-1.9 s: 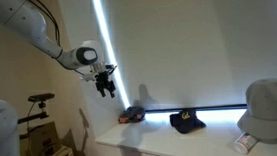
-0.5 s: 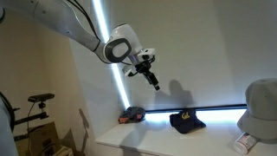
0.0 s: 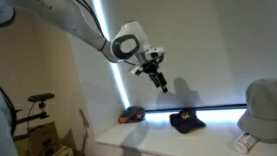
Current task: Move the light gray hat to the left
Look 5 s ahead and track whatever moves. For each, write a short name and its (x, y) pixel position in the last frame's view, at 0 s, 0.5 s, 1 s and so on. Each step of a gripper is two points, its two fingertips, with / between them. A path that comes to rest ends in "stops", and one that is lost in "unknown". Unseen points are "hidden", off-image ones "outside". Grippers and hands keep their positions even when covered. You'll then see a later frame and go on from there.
gripper: (166, 91)/(159, 87) (202, 76)/(189, 79) (210, 66)/(195, 68) (216, 58)/(201, 60) (248, 53)/(232, 48) (271, 60)/(259, 51) (269, 62)/(258, 53) (252, 87)/(244, 77) (267, 82)/(261, 70) (262, 87)/(259, 75) (266, 91)/(268, 78)

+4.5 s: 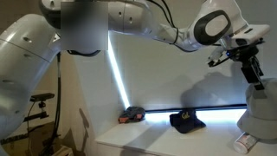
light gray baseball cap: (266, 111) (266, 111) (266, 112) (265, 114) (270, 113) (268, 107) (229, 74) (205, 63) (175, 75) (155, 89) (143, 104)
blue and green tennis ball can: hidden hidden hidden hidden hidden hidden (260, 109) (243, 116) (244, 116) stops
gripper: (262, 88)/(260, 76) (266, 91)/(268, 78) (267, 90)/(269, 78) (273, 90)/(274, 79) outside (272, 82)/(272, 81) (222, 55)/(221, 55) (203, 46)/(202, 46) (170, 61)/(170, 61) (148, 82)/(148, 82) (138, 95)/(138, 95)

